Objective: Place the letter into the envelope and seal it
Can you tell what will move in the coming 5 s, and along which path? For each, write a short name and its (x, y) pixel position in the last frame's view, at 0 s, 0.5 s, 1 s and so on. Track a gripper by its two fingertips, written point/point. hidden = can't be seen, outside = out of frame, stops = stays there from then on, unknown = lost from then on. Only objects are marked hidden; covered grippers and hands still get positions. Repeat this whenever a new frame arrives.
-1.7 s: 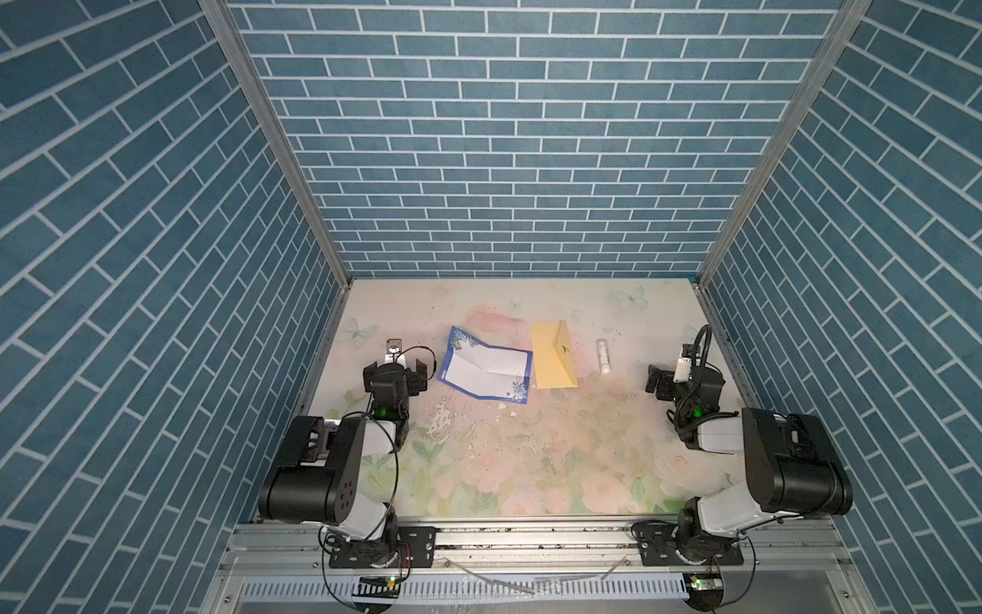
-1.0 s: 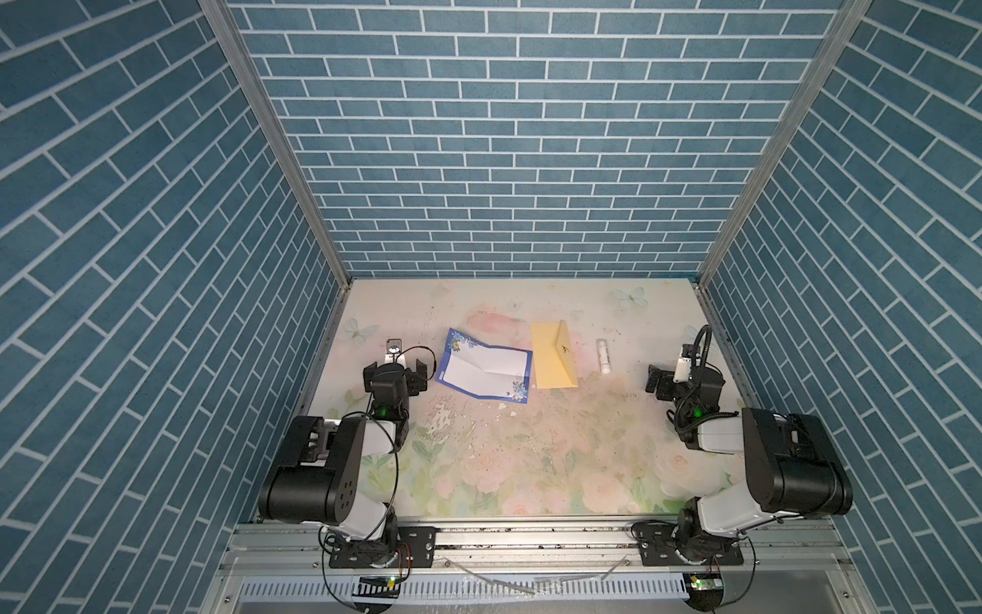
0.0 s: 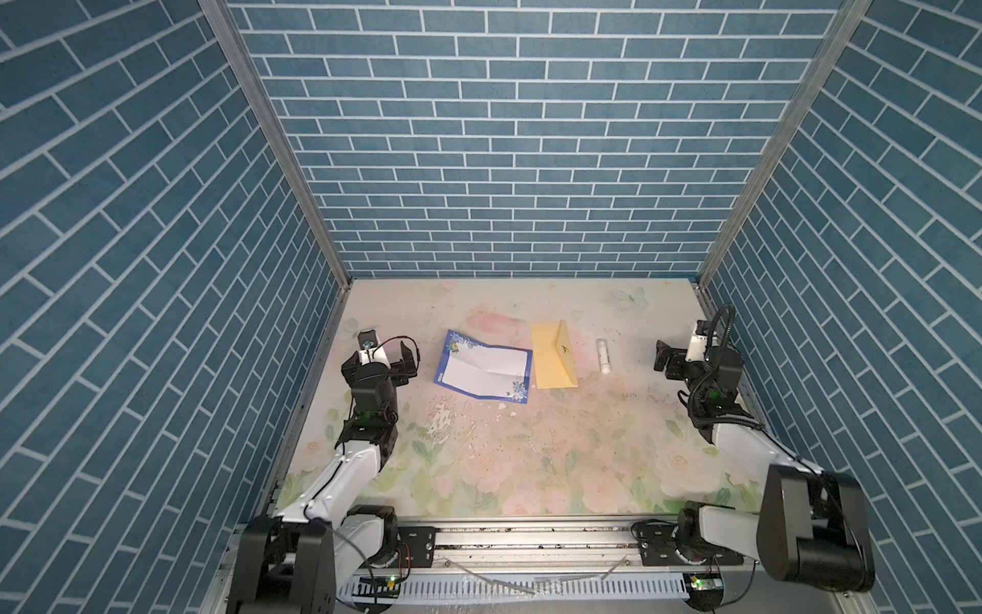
white letter with blue border: (485, 368) (485, 368) (485, 368) (485, 369) (486, 370) (486, 370) (486, 370) (485, 369) (491, 368) (506, 360) (522, 352)
robot's left gripper: (361, 352)/(402, 343) (411, 328)/(444, 322) (463, 348)/(485, 345) (486, 356)/(498, 354) (485, 370)/(494, 368) (481, 371)/(490, 369) (482, 370)/(489, 368) (482, 369)/(489, 368) (479, 370)/(489, 368) (455, 325)/(482, 326) (459, 330)/(490, 343)
robot's right gripper: (657, 342)/(696, 346) (630, 338)/(664, 339) (561, 360)/(591, 362) (541, 363)/(568, 369) (532, 362)/(556, 372) (527, 367)/(550, 377) (520, 363)/(538, 373) (517, 362)/(522, 366) (514, 364)/(515, 364) (522, 343)/(523, 343) (546, 347)/(547, 346)

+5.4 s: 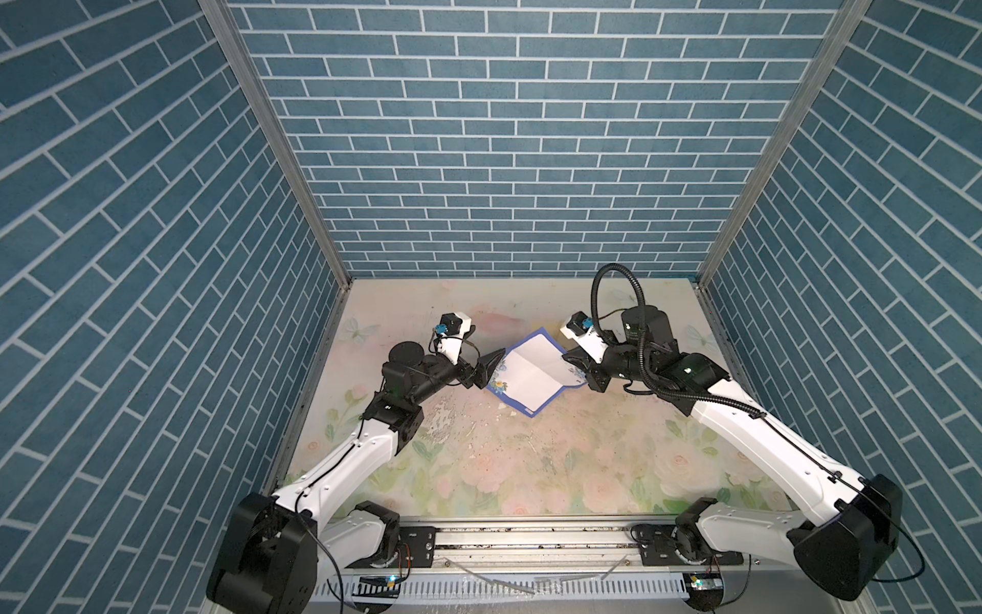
white letter with blue border: (535, 371) (539, 370) (541, 368) (540, 366) (538, 366) (540, 374) (545, 386) (545, 392) (546, 398) (548, 394) (551, 385)
robot's left gripper: (478, 329)/(505, 351) (500, 347)/(518, 371) (510, 356)/(519, 369) (518, 360)/(518, 360) (519, 360)/(519, 360) (516, 357)/(516, 357) (520, 368)/(520, 368) (527, 378)/(527, 378) (529, 381)/(529, 381) (529, 382)/(529, 382) (524, 371)/(530, 389)
robot's right gripper: (564, 357)/(564, 356) (574, 353)/(575, 352) (575, 351)/(575, 350) (574, 350)/(575, 349) (575, 351)/(576, 350) (574, 394)/(580, 366) (563, 393)/(571, 359) (546, 384)/(549, 353) (537, 386)/(537, 370) (536, 382)/(536, 381) (545, 376)/(545, 375)

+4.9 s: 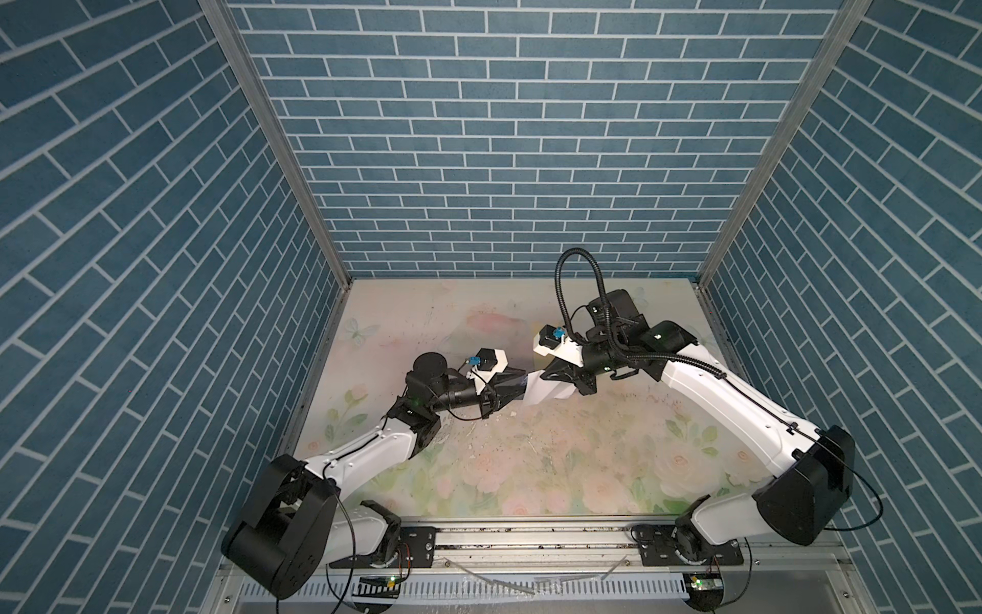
robot's left gripper: (526, 374)/(530, 388) (518, 357)/(533, 392) (525, 363)/(539, 396) (530, 370)/(538, 391) (536, 382)/(536, 382) (538, 384)/(538, 384) (537, 386)/(537, 386) (535, 386)/(535, 386) (535, 386)/(535, 386) (535, 385)/(535, 386) (505, 350)/(521, 380)
robot's right gripper: (541, 378)/(541, 377) (557, 380)/(557, 379) (551, 378)/(551, 377) (549, 382)/(549, 381) (546, 383)/(546, 382) (556, 396)/(556, 381) (566, 394)/(566, 393) (576, 397)/(577, 393) stops

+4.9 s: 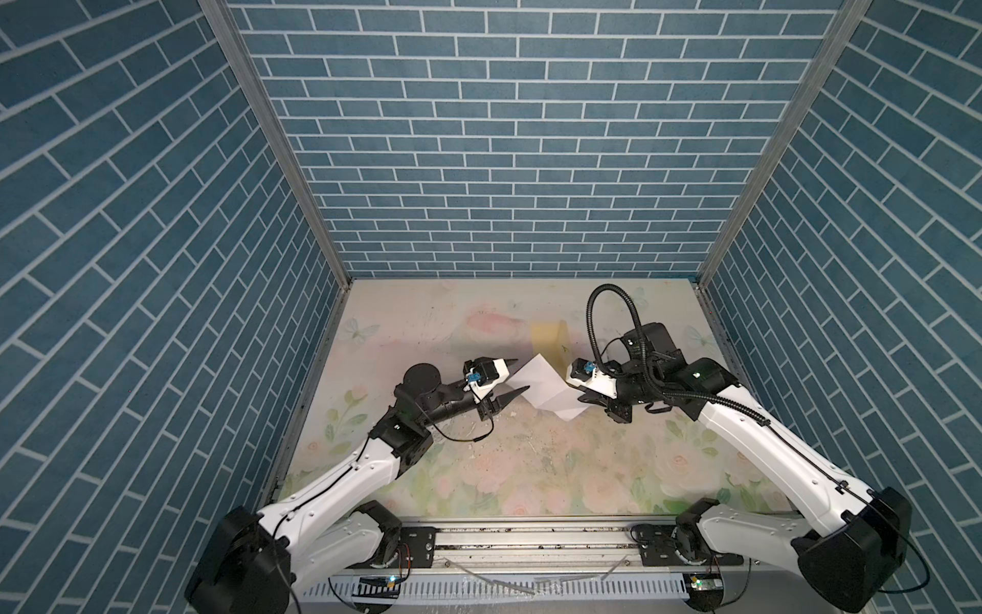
robot's left gripper: (518, 362)/(528, 386) (522, 363)/(536, 396) (539, 372)/(548, 404) (545, 383)/(550, 403) (549, 396)/(549, 396) (545, 397)/(545, 397) (546, 403)/(546, 403) stops
robot's right gripper: (580, 399)/(580, 398) (574, 393)/(574, 392) (567, 396)/(567, 395) (563, 398)/(563, 397) (561, 398)/(561, 395) (570, 410)/(577, 367) (572, 409)/(580, 363) (567, 411)/(572, 367) (559, 415)/(560, 389) (553, 406)/(553, 405) (555, 403)/(555, 402)

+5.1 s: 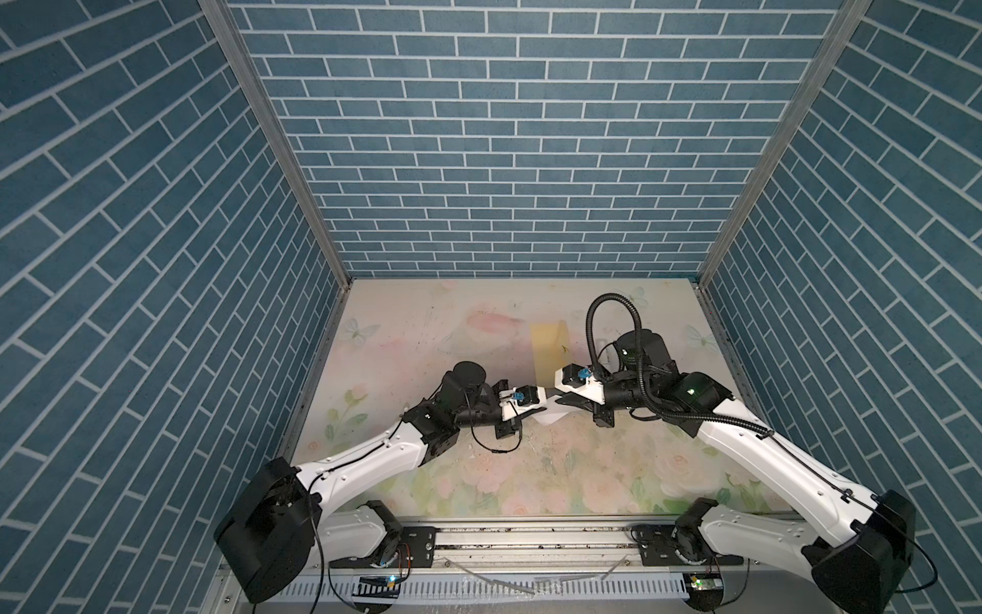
white letter with blue border: (552, 407) (554, 405) (554, 401) (548, 373) (539, 338) (539, 331) (539, 326) (553, 324) (568, 326) (552, 335) (522, 346)
robot's left gripper: (545, 406)/(546, 409) (545, 404)/(545, 405) (539, 406)/(539, 406) (532, 385)/(532, 385) (532, 359)/(532, 359) (538, 353)/(538, 353) (538, 353)/(538, 353) (533, 347)/(541, 357) (524, 338)/(547, 356) (539, 338)/(549, 349) (521, 345)/(521, 345)
robot's right gripper: (556, 402)/(556, 401) (560, 398)/(560, 397) (562, 392)/(562, 391) (560, 378)/(574, 348) (557, 367)/(577, 342) (552, 349)/(568, 329) (547, 342)/(548, 338) (556, 338)/(556, 337) (577, 348)/(578, 348) (560, 355)/(561, 355) (562, 341)/(584, 332)

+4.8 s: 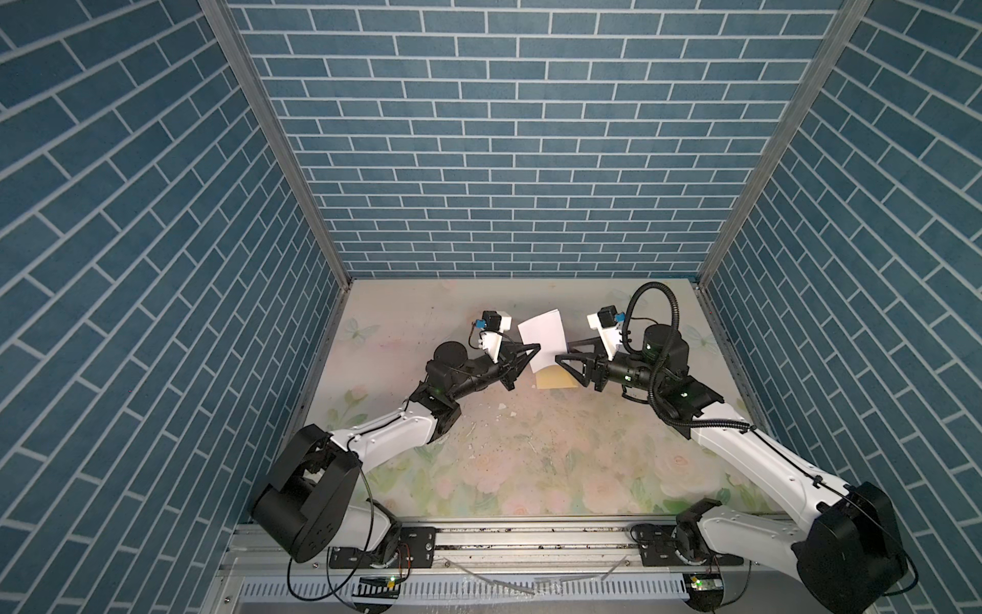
white letter with blue border: (543, 341) (491, 353) (482, 384) (485, 382) (489, 381) (498, 377) (505, 375) (510, 383) (510, 392) stops
yellow envelope: (554, 355) (554, 355) (554, 355) (556, 355) (558, 355) (543, 362) (532, 385) (530, 394) (532, 396) stops
robot's left gripper: (539, 346)/(539, 346) (491, 361)/(491, 361) (481, 391)/(481, 391) (485, 390)/(485, 390) (489, 387)/(489, 387) (498, 383)/(498, 383) (506, 379)/(506, 379) (512, 389)/(512, 389) (506, 396)/(506, 396) stops
robot's right gripper: (556, 357)/(566, 346) (558, 336)/(589, 330) (548, 343)/(574, 337) (556, 347)/(569, 344) (563, 345)/(564, 345) (555, 346)/(556, 346) (550, 369)/(550, 369) (548, 379)/(549, 379) (553, 384)/(555, 384) (560, 396)/(567, 397) (559, 395)/(578, 397)

